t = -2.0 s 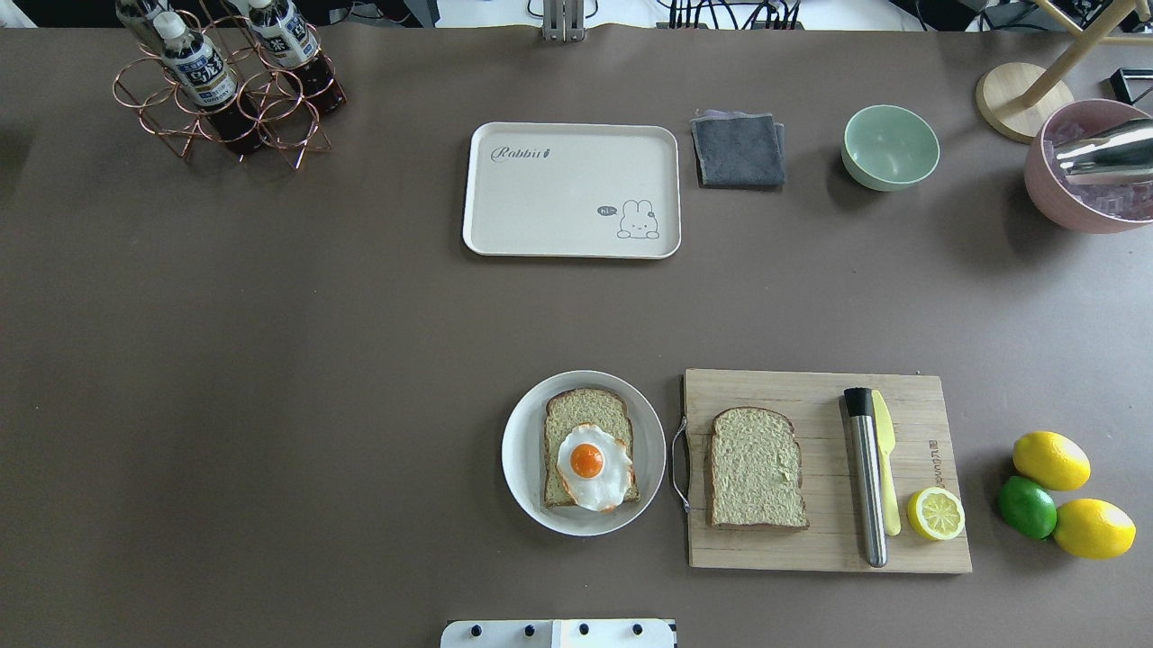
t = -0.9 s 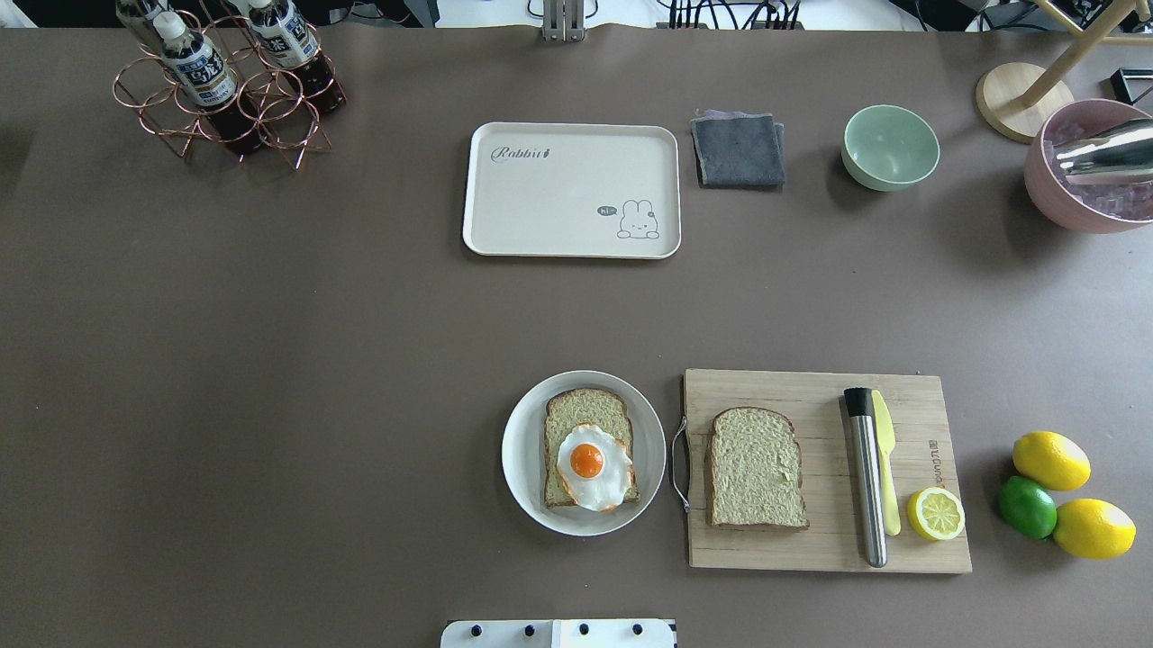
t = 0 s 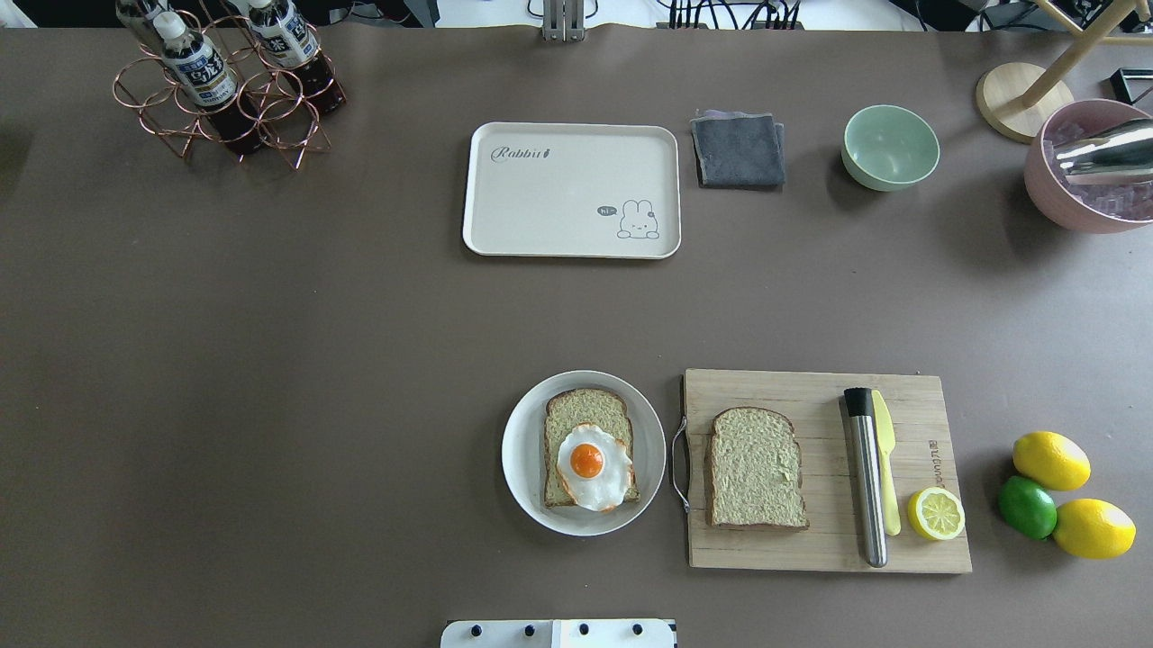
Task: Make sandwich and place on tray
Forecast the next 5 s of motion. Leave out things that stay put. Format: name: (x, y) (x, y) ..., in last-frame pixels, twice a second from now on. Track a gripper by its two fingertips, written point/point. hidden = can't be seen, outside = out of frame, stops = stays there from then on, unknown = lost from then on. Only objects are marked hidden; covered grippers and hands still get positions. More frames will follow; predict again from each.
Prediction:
robot's left gripper: outside outside outside outside outside outside outside outside outside outside (8, 132)/(71, 148)

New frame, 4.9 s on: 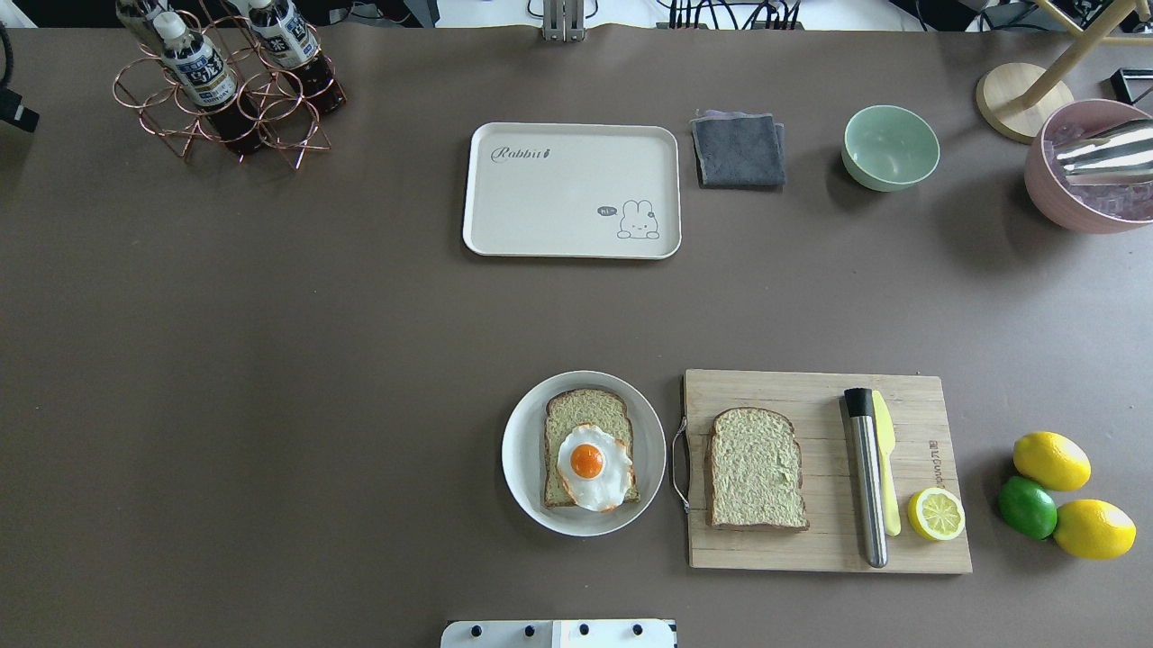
robot's left gripper: outside/(53, 145) (119, 156)/(176, 166) (198, 168)/(253, 176) (260, 194)/(312, 183) (286, 189)/(340, 179) (295, 185)/(351, 176) (294, 187)/(350, 177) (293, 187)/(349, 178) (291, 188)/(347, 179) (288, 189)/(344, 179) (280, 193)/(336, 184)
robot's right gripper: outside (1115, 158)/outside (1045, 159)/(1115, 150) (991, 154)/(1058, 153) (908, 196)/(973, 196) (852, 273)/(910, 275) (815, 350)/(875, 352) (781, 412)/(843, 414) (765, 451)/(825, 452) (767, 468)/(817, 468) (770, 469)/(817, 469)

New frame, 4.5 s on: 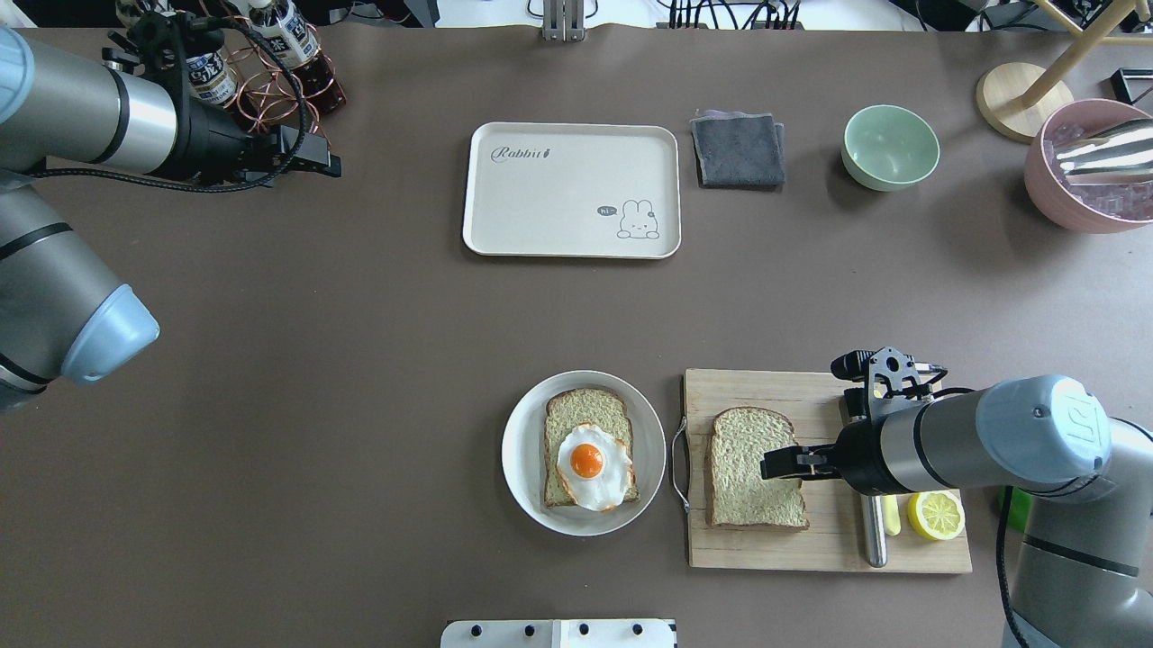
slice of bread: (757, 468) (755, 468) (753, 468) (738, 460) (696, 435) (654, 411) (625, 425) (600, 443) (595, 447) stops
robot's right gripper: (767, 468)/(817, 468) (771, 469)/(817, 469) (783, 470)/(801, 470) (788, 465)/(792, 465) (771, 439)/(774, 439) (696, 411)/(698, 412) (665, 420)/(667, 421) (641, 444)/(644, 445) (635, 451)/(637, 452) (632, 450)/(636, 451) (620, 435)/(658, 443)

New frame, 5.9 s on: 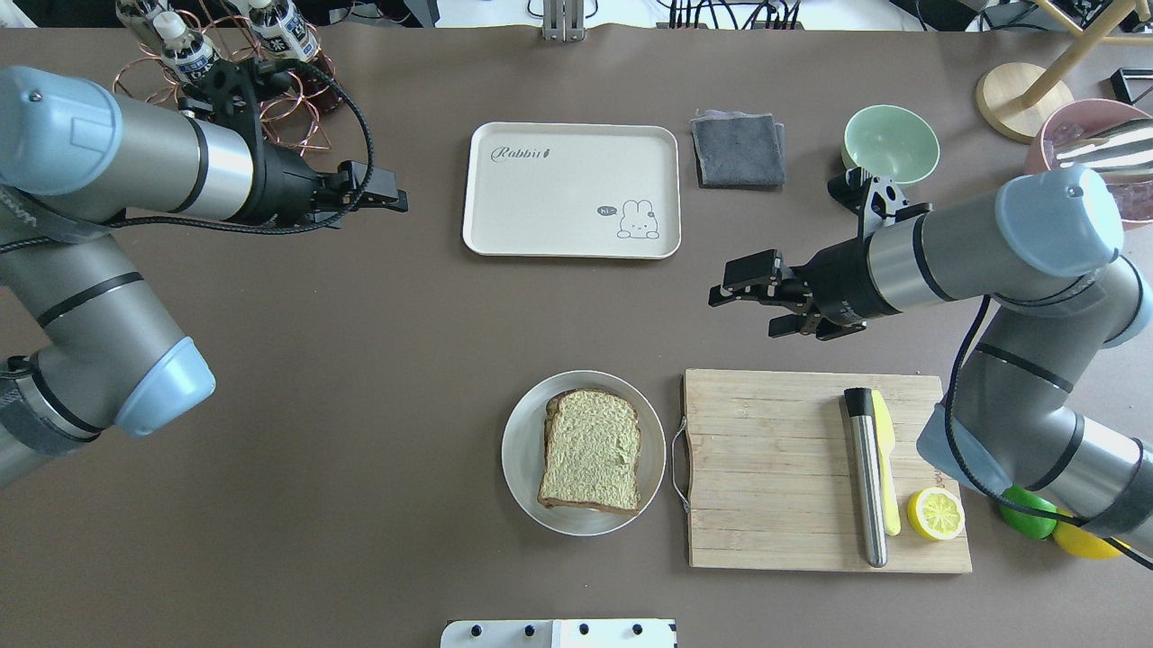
robot's left gripper: (345, 225)/(401, 210) (409, 283)/(466, 268) (443, 336)/(501, 323) (457, 384)/(510, 376) (475, 422)/(519, 417) (483, 440)/(527, 436) (486, 455)/(531, 452) (489, 460)/(530, 457) (498, 464)/(531, 462) (509, 463)/(534, 462) (524, 452)/(526, 452)
robot's right gripper: (712, 303)/(768, 329) (804, 238)/(865, 260) (926, 208)/(995, 210) (1014, 217)/(1085, 210) (1145, 209)/outside outside outside outside outside stops

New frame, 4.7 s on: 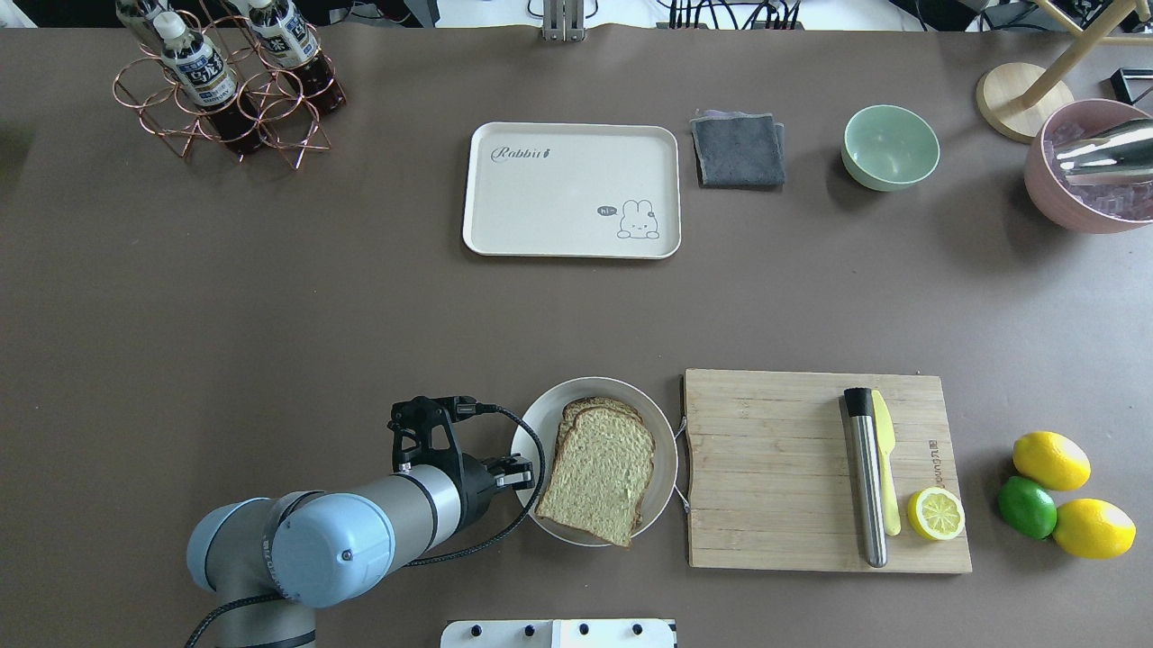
slice of bread: (598, 473) (599, 459) (593, 418) (599, 339) (604, 261) (605, 194) (605, 173) (601, 169) (593, 178) stops
round white plate: (594, 461) (595, 440) (588, 403) (591, 329) (595, 256) (592, 193) (590, 170) (585, 165) (578, 173) stops
slice of bread: (598, 457) (600, 438) (593, 401) (594, 329) (596, 257) (593, 196) (591, 174) (587, 170) (580, 178) stops
robot's left gripper: (519, 461)/(527, 461) (523, 445)/(524, 444) (514, 416)/(516, 416) (520, 383)/(521, 382) (531, 320)/(532, 319) (528, 244)/(529, 243) (539, 212)/(540, 211) (536, 215)/(537, 214) (532, 219)/(533, 218) (527, 220)/(530, 217) (513, 224)/(544, 194)

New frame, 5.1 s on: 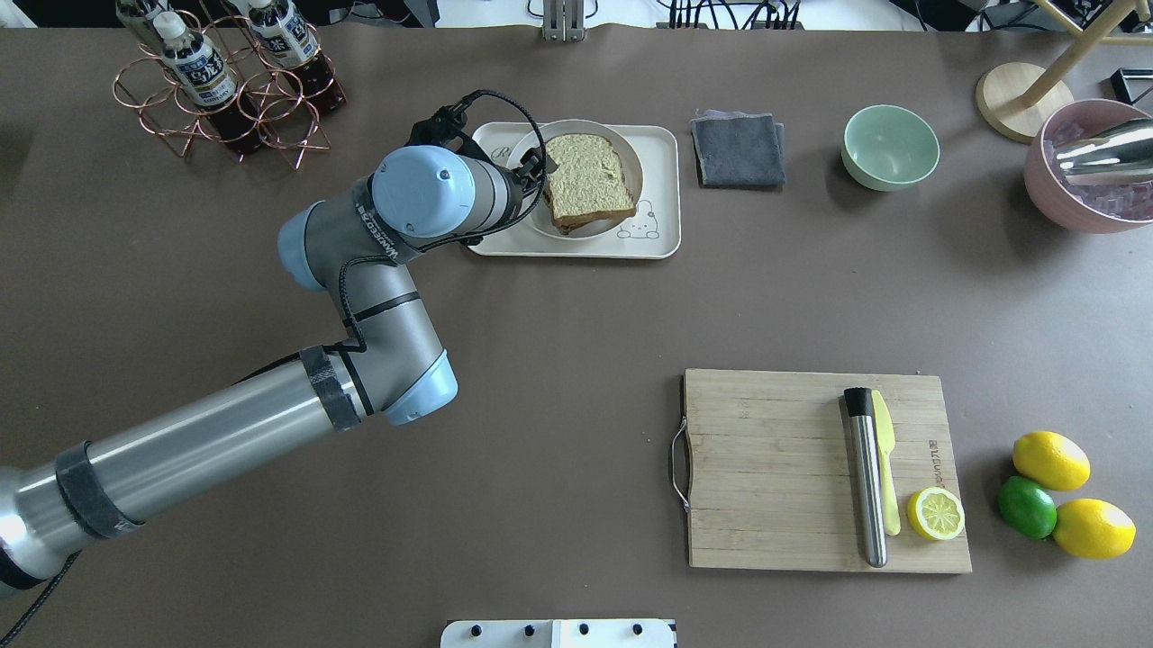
robot's left gripper: (511, 223)/(545, 189) (474, 206)/(522, 167) (430, 197)/(481, 165) (368, 223)/(422, 200) (265, 237)/(319, 220) (145, 251)/(199, 251) outside/(39, 308) outside outside outside outside

